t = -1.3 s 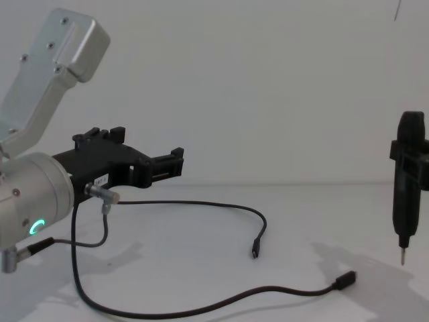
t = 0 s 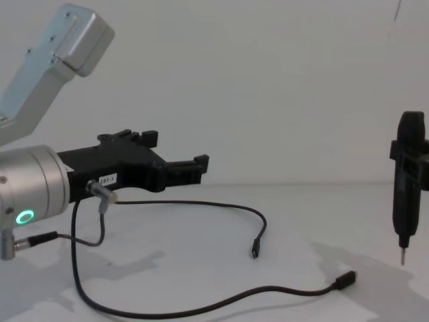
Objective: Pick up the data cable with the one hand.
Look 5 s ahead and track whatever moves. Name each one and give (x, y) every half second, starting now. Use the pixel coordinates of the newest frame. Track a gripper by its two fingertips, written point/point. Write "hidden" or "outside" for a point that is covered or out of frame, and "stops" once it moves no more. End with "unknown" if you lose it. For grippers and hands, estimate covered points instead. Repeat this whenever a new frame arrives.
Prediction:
black data cable: (194, 260) (194, 260) (194, 260) (194, 260) (194, 260) (194, 260) (194, 261) (188, 254) (173, 236) (163, 224) (162, 222)
black tester pen: (408, 182) (408, 182) (408, 182) (408, 182) (408, 182) (408, 182) (408, 182) (408, 182) (408, 182) (403, 174) (392, 154)
left gripper: (153, 139)/(204, 163) (177, 172)/(216, 203) (201, 206)/(229, 242) (226, 239)/(248, 281) (248, 269)/(267, 314) (252, 289)/(268, 321) (256, 303)/(264, 321) (241, 290)/(246, 304) (206, 255)/(208, 264) (183, 232)/(185, 239) (181, 228)/(182, 234)
right gripper: (394, 150)/(421, 149) (394, 150)/(421, 149) (394, 150)/(421, 149) (394, 150)/(421, 149) (394, 150)/(421, 149) (394, 150)/(421, 149) (394, 150)/(421, 149) (394, 150)/(421, 149) (394, 150)/(421, 149) (391, 142)/(418, 141) (382, 121)/(409, 122)

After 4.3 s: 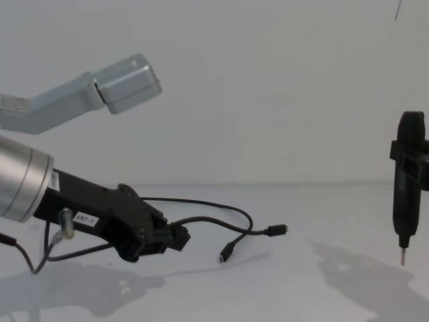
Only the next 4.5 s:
black tester pen: (408, 182) (396, 162) (381, 142) (350, 133) (328, 138) (312, 141) (303, 147) (303, 156) (302, 159) (300, 159)
left gripper: (184, 234)/(186, 240) (182, 230)/(183, 236) (180, 227)/(181, 233) stops
right gripper: (394, 150)/(421, 149) (386, 129)/(413, 130) (372, 108)/(399, 110) (344, 98)/(369, 102) (323, 105)/(347, 109) (308, 110)/(331, 114) (299, 115)/(321, 119) (299, 125)/(321, 129) (298, 129)/(320, 133) (297, 129)/(319, 133)

